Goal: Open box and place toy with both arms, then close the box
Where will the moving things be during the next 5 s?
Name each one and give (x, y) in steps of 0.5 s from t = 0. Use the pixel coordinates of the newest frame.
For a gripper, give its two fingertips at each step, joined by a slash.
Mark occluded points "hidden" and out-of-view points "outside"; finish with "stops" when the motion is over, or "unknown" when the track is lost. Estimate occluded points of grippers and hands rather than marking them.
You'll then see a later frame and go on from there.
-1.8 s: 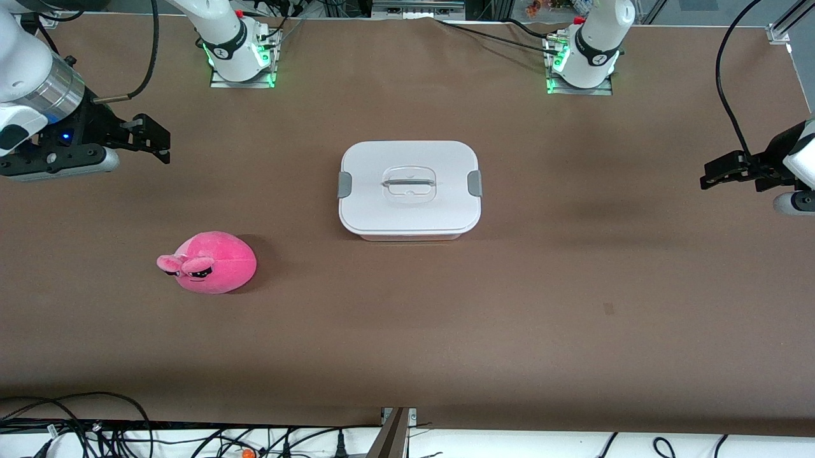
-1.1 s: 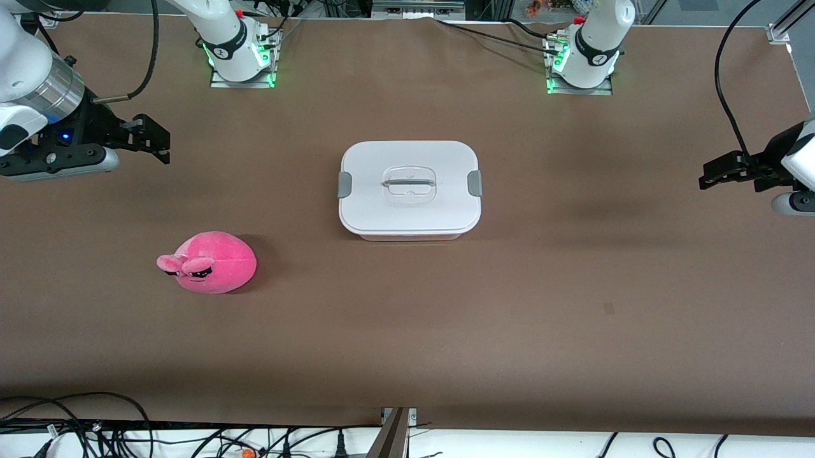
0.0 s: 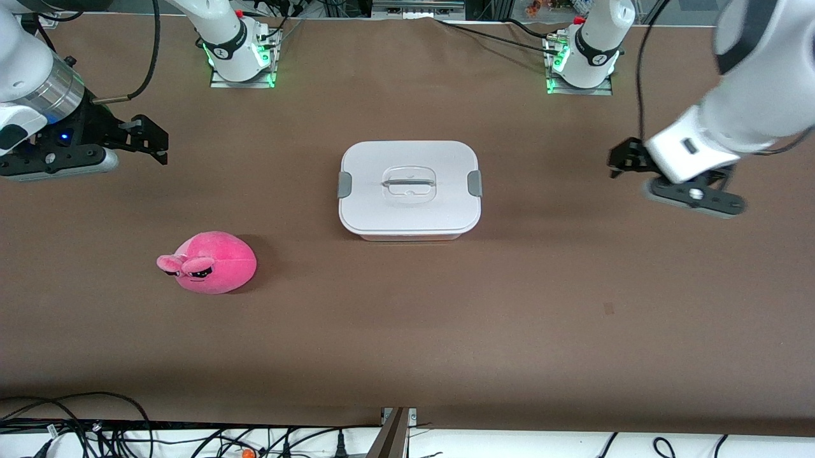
white box lid with handle: (410, 188) (410, 188) (410, 188) (410, 188) (410, 188) (410, 188) (410, 187) (413, 186) (463, 220) (577, 259) (642, 268)
robot's left gripper: (614, 173)/(664, 186) (508, 142)/(549, 166) (439, 151)/(466, 182) (417, 162)/(431, 197) (406, 169)/(415, 203) (404, 172)/(411, 200) (409, 179)/(409, 182) (410, 177)/(410, 180) (450, 197)/(451, 200) (584, 250)/(587, 252) (654, 257)/(657, 260)
robot's right gripper: (108, 168)/(163, 161) (106, 168)/(161, 161) (108, 169)/(161, 162) (96, 177)/(146, 173) (102, 185)/(152, 180) (109, 189)/(158, 184) (111, 190)/(160, 185) (115, 192)/(163, 187) (115, 192)/(163, 187) (131, 209)/(177, 204) (157, 241)/(198, 237)

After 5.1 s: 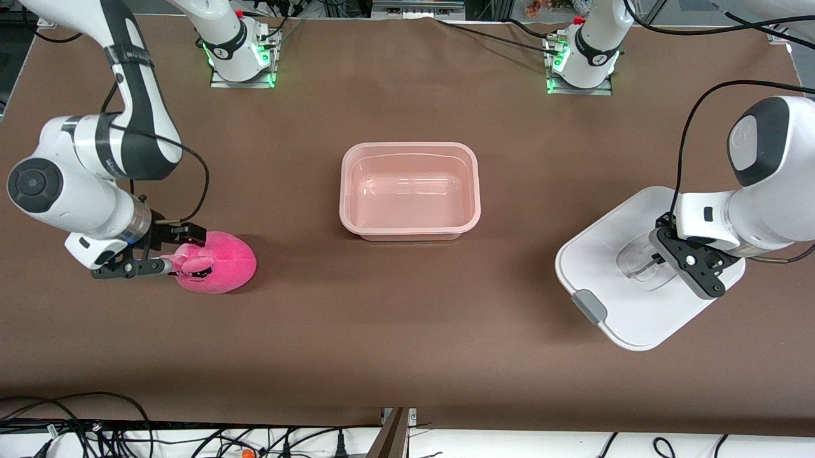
pink plush toy: (210, 262) (210, 262) (210, 262) (210, 264) (210, 267) (217, 262) (275, 235) (331, 203) (359, 192) (370, 192) (381, 192)
robot's right gripper: (160, 245)/(200, 242) (164, 255)/(202, 253) (172, 257)/(208, 255) (182, 258)/(196, 257) (188, 260)/(191, 259) (192, 259)/(195, 257) (262, 226)/(264, 224) (328, 188)/(330, 185) (362, 179)/(363, 176) (376, 168)/(377, 165) (387, 175)/(388, 173)

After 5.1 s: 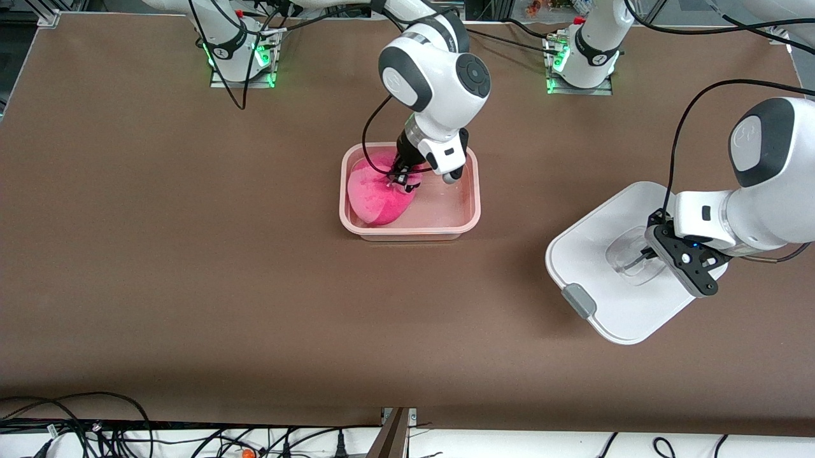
white box lid with handle: (638, 262) (637, 262) (636, 262) (629, 261) (558, 246) (467, 207) (443, 198) (426, 193) (410, 187) stops
pink plush toy: (383, 192) (395, 196) (408, 201) (418, 203) (419, 201) hidden hidden hidden hidden hidden hidden
robot's left gripper: (647, 252)/(649, 254) (646, 251)/(648, 254) (645, 251)/(648, 254) (641, 251)/(643, 254) (570, 240)/(571, 243) (466, 197)/(466, 200) (426, 180)/(425, 183) (417, 174)/(417, 177) (408, 178)/(408, 180) stops
robot's right gripper: (390, 177)/(391, 174) (397, 196)/(397, 194) (413, 204)/(423, 186) (379, 206)/(412, 183) (256, 210)/(305, 193) (147, 159)/(197, 151) (136, 154)/(186, 151) (117, 154)/(169, 152) (105, 161)/(158, 160) stops

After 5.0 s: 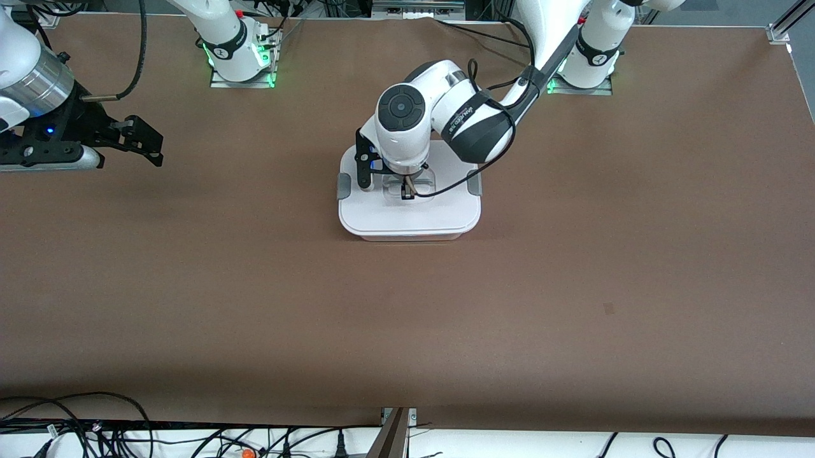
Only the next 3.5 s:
robot's left gripper: (408, 182)/(408, 184) (408, 183)/(408, 185) (407, 181)/(408, 188) (410, 171)/(414, 203) (487, 212)/(511, 249) (612, 248)/(654, 282) (712, 230)/(773, 254) (703, 186)/(756, 187)

